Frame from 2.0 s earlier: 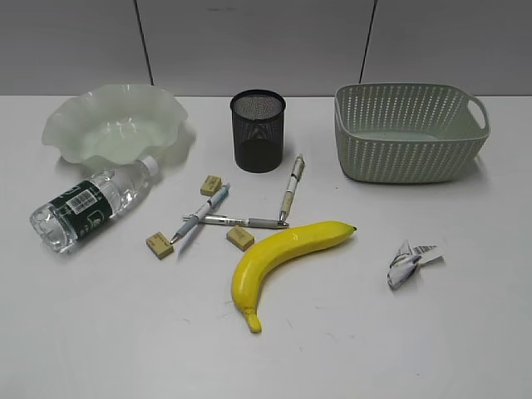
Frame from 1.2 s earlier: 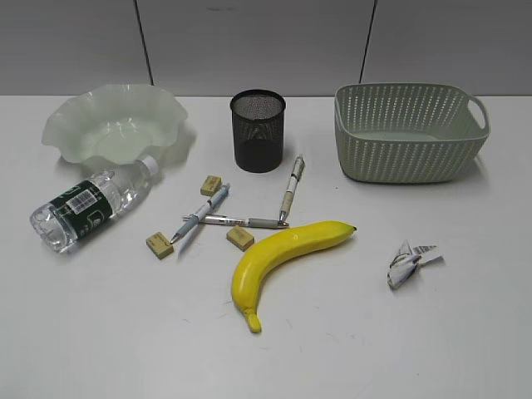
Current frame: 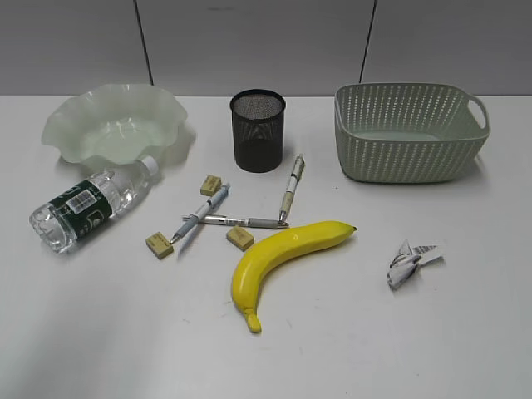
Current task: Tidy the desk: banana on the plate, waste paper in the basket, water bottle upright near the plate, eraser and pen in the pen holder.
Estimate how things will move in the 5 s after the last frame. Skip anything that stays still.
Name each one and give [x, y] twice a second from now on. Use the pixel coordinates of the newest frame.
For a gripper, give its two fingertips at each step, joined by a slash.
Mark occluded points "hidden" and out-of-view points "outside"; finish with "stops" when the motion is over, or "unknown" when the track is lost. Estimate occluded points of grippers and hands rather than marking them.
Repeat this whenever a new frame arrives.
yellow banana: [278, 254] [278, 254] [278, 254] [278, 254] [283, 263] [286, 194] [112, 83] [111, 84] [116, 106] [112, 122] [111, 123]
clear water bottle with green label: [92, 204] [92, 204] [92, 204] [92, 204] [92, 204] [92, 204] [92, 204] [92, 204] [94, 204] [97, 207] [101, 212]
robot's left gripper: outside [134, 152]/[160, 154] [214, 218]/[247, 225] [228, 261]/[265, 280] [230, 277]/[254, 290] [225, 231]/[248, 242] [54, 110]/[82, 117] [56, 107]/[80, 110] [62, 95]/[92, 99] [24, 95]/[60, 100] outside

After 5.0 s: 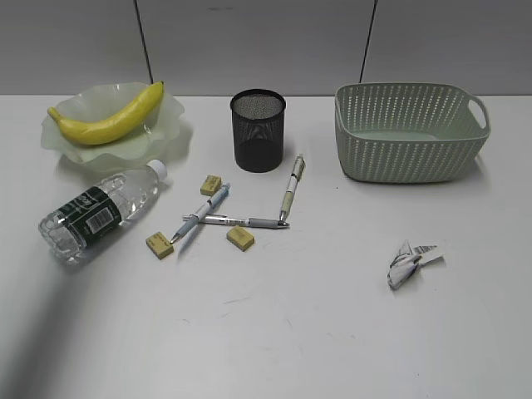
crumpled waste paper: [411, 263] [411, 263] [411, 263] [411, 263] [411, 263] [411, 263] [411, 263] [409, 264] [428, 179] [422, 79] [406, 104]
robot's right gripper: outside outside outside outside outside [448, 233]/[495, 235] [378, 249]/[428, 257] [396, 273]/[414, 276] [424, 219]/[428, 220] [422, 52]/[426, 52] [401, 94]/[411, 93]

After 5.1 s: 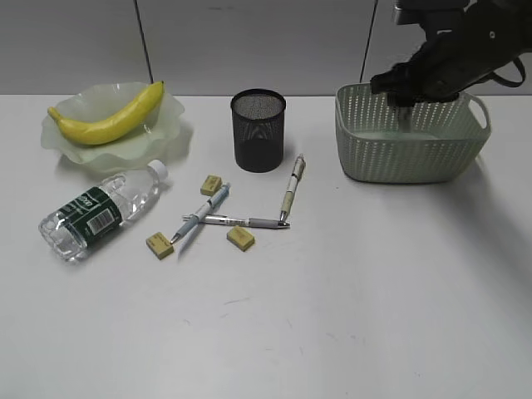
crumpled waste paper: [404, 113] [361, 135] stops
robot's left gripper: outside outside outside outside outside outside outside [35, 148]/[75, 162] [78, 188]/[113, 204] [85, 202]/[119, 221] [95, 220]/[121, 236]
robot's right gripper: [394, 98]/[415, 96] [435, 116]/[474, 109] [482, 46]/[517, 40] outside outside stops

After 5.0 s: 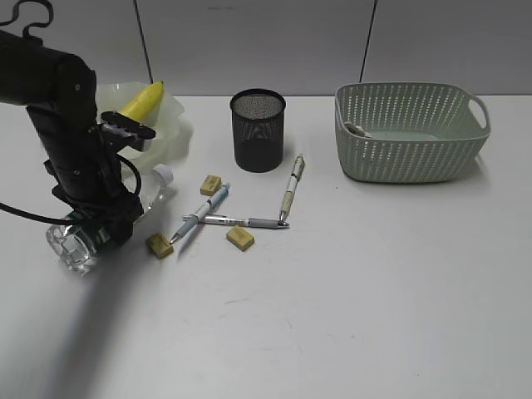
clear water bottle with green label: [107, 219] [99, 161] [94, 156] [91, 166] [87, 175] [101, 172] [104, 174] stops
robot's left gripper: [95, 220]/[121, 236] [90, 179]/[120, 194] [66, 107]/[105, 118] [15, 136]/[58, 136] [79, 163]/[115, 168] [95, 176]/[129, 180] [100, 177]/[133, 182] stops

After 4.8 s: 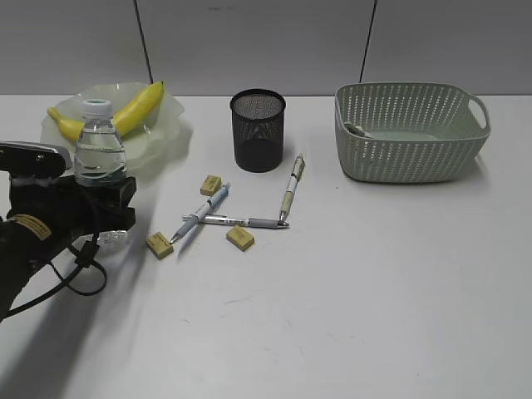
clear water bottle with green label: [101, 177] [101, 179] [97, 184] [93, 190] [89, 196] [86, 202] stops
robot's left gripper: [98, 180]/[132, 184] [97, 180]/[133, 185] [93, 186]/[130, 191] [88, 199]/[128, 205] [78, 201]/[120, 208] [50, 203]/[97, 211] outside/[35, 220] outside outside stops

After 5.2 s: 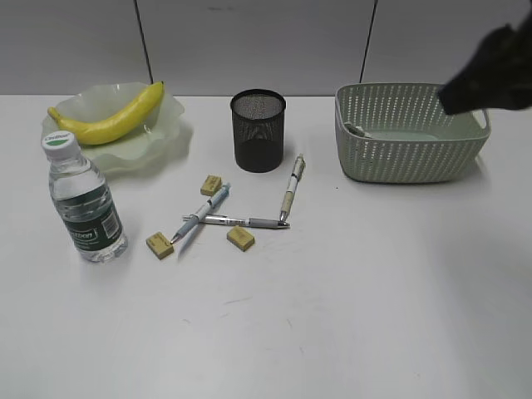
white pen with beige grip: [292, 188] [292, 188] [292, 188] [292, 188] [292, 188] [292, 188] [292, 188] [293, 188] [293, 167] [286, 112] [279, 57]
robot's right gripper: [459, 105]/[483, 94] [308, 99]/[329, 97] [280, 149]/[308, 148] [279, 190]/[307, 189] [275, 184]/[303, 185] [277, 178]/[305, 182] [278, 183]/[306, 186] [282, 189]/[307, 192] [291, 189]/[298, 190] [292, 143]/[299, 144] [292, 43]/[300, 43]

